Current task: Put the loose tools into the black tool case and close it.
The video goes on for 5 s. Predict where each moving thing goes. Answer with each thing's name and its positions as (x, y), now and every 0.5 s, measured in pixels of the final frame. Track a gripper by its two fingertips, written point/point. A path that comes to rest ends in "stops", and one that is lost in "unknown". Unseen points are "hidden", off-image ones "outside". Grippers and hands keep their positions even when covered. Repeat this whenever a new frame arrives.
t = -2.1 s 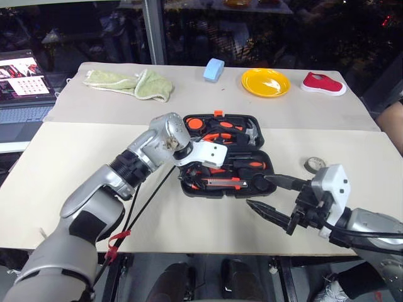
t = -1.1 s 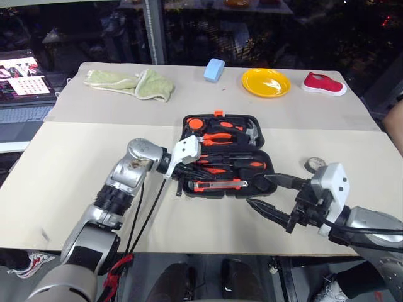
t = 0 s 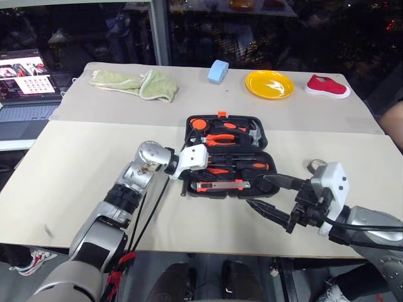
black tool case: (230, 158) (230, 158) (228, 158) (225, 157) (226, 157) (225, 157) (224, 157) (221, 157) (219, 156) (221, 156) (222, 157)
black tape roll: (318, 167) (317, 169) (316, 167) (314, 165) (316, 165) (315, 165) (310, 162) (299, 158) (288, 153) (268, 174) (263, 178)
orange utility knife: (221, 186) (221, 186) (219, 185) (217, 185) (218, 186) (217, 186) (216, 185) stops
left gripper: (217, 179)/(216, 181) (219, 179)/(217, 181) (213, 175)/(213, 181) (205, 171)/(208, 181) (201, 148)/(203, 169) (205, 142)/(206, 172) (209, 144)/(210, 176) (215, 150)/(215, 184) (221, 157)/(219, 192) (218, 159)/(217, 193) (216, 160)/(214, 194)
right gripper: (263, 176)/(246, 200) (264, 176)/(246, 198) (269, 176)/(251, 197) (276, 176)/(258, 196) (303, 167)/(283, 183) (312, 154)/(295, 171) (309, 154)/(296, 168) (297, 155)/(290, 164) (285, 155)/(283, 160) (267, 172)/(265, 185) (264, 171)/(262, 193)

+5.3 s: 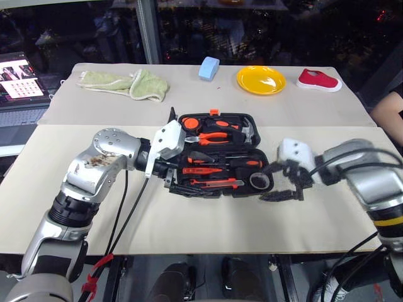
black tool case: (223, 157) (223, 157) (223, 157) (224, 157) (225, 173) (222, 185) stops
black tape roll: (259, 181) (259, 181) (259, 181) (261, 182) (264, 201) (263, 215) stops
orange utility knife: (215, 184) (215, 184) (215, 184) (215, 186) (216, 204) (212, 219) (213, 221) stops
left gripper: (215, 160)/(213, 194) (185, 157)/(186, 173) (174, 165)/(175, 168) (178, 169)/(178, 173) (176, 185)/(176, 189) (171, 199)/(171, 204) (164, 173)/(168, 177) (182, 164)/(179, 166) stops
right gripper: (262, 171)/(259, 198) (276, 164)/(271, 175) (278, 168)/(277, 171) (271, 165)/(271, 169) (276, 185)/(276, 189) (278, 208)/(278, 211) (290, 169)/(282, 176) (269, 159)/(268, 163) (258, 162)/(261, 164) (255, 161)/(259, 163) (253, 161)/(257, 163)

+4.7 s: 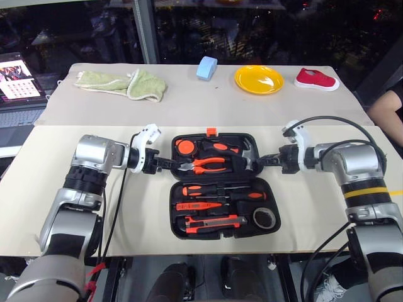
black tool case: (222, 187) (222, 187) (221, 187) (220, 185) (226, 169) (226, 162) (223, 167) (220, 174) (220, 177) stops
black tape roll: (264, 218) (264, 217) (264, 217) (262, 216) (269, 201) (263, 202) (256, 208) (251, 212) (253, 211) (256, 215) (256, 215)
orange utility knife: (213, 223) (213, 223) (213, 222) (211, 221) (217, 208) (214, 203) (207, 205) (203, 206) (204, 205) stops
left gripper: (181, 165)/(178, 167) (185, 162)/(179, 165) (181, 163)/(177, 166) (177, 162)/(174, 164) (179, 154)/(177, 157) (182, 144)/(181, 148) (175, 147)/(177, 151) (169, 149)/(174, 156) (155, 149)/(173, 164) (181, 145)/(183, 151) (193, 148)/(188, 150)
right gripper: (254, 161)/(258, 163) (253, 160)/(257, 162) (253, 160)/(257, 162) (253, 160)/(257, 162) (261, 145)/(264, 148) (267, 146)/(267, 150) (271, 156)/(267, 160) (275, 166)/(265, 175) (286, 169)/(267, 188) (265, 162)/(263, 170) (259, 164)/(263, 166)

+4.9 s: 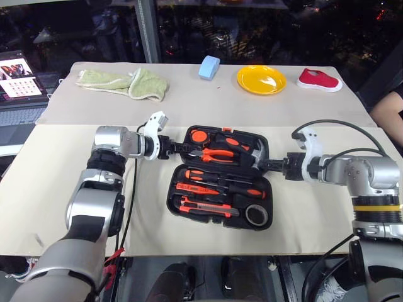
black tool case: (222, 179) (222, 177) (222, 178) (227, 167) (230, 164) (230, 170) (227, 187) (226, 202) (228, 204) (224, 201) (229, 202)
black tape roll: (256, 215) (256, 214) (258, 214) (267, 202) (264, 206) (262, 207) hidden hidden hidden hidden hidden
orange utility knife: (207, 208) (206, 207) (207, 209) (217, 204) (215, 204) (212, 203) hidden hidden hidden hidden hidden
left gripper: (194, 148)/(189, 150) (190, 149)/(187, 152) (188, 151)/(185, 153) (187, 148)/(184, 151) (185, 144)/(187, 150) (180, 148)/(183, 153) (148, 152)/(159, 166) (124, 152)/(142, 172) (193, 147)/(194, 151) (193, 177)/(191, 180) (207, 153)/(205, 157)
right gripper: (258, 164)/(262, 166) (263, 162)/(266, 164) (263, 162)/(266, 164) (268, 148)/(270, 151) (274, 152)/(273, 156) (278, 162)/(275, 165) (291, 200)/(286, 214) (297, 245)/(292, 265) (258, 252)/(257, 256) (260, 218)/(260, 221) (273, 220)/(272, 222)

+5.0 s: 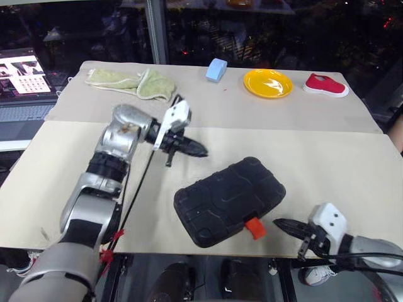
black tool case: (229, 202) (227, 202) (226, 201) (226, 201) (226, 201) (224, 200) (220, 196) stops
left gripper: (208, 152)/(207, 155) (224, 168)/(222, 172) (227, 190)/(225, 194) (230, 203)/(227, 206) (231, 201)/(228, 204) (232, 198)/(229, 201) (236, 196)/(233, 199) stops
right gripper: (274, 220)/(273, 223) (268, 228)/(268, 230) (261, 228)/(260, 231) (254, 230)/(253, 232) (248, 229)/(247, 232) (243, 225)/(242, 228) (245, 219)/(244, 222) (244, 228)/(244, 231) (243, 228)/(242, 231) (239, 222)/(238, 225) (244, 225)/(243, 228)

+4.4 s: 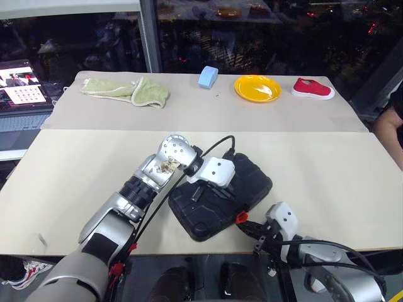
black tool case: (220, 196) (220, 195) (221, 193) (222, 193) (220, 192) (217, 190) (215, 188) (214, 187) (213, 185) (216, 185) (219, 186)
left gripper: (237, 198)/(234, 201) (239, 197)/(235, 200) (240, 196)/(237, 199) (241, 196)/(237, 198) (239, 195)/(236, 197) (238, 193)/(235, 195) (237, 192)/(234, 195) (237, 192)/(234, 195) (236, 191)/(233, 193) (239, 192)/(235, 194) (241, 191)/(237, 194)
right gripper: (238, 221)/(237, 225) (243, 225)/(242, 228) (248, 228)/(247, 230) (250, 228)/(249, 230) (245, 222)/(245, 225) (244, 219)/(243, 221) (241, 215)/(240, 218) (238, 212)/(236, 215) (235, 209)/(233, 212) (240, 202)/(233, 209) (248, 203)/(235, 212)

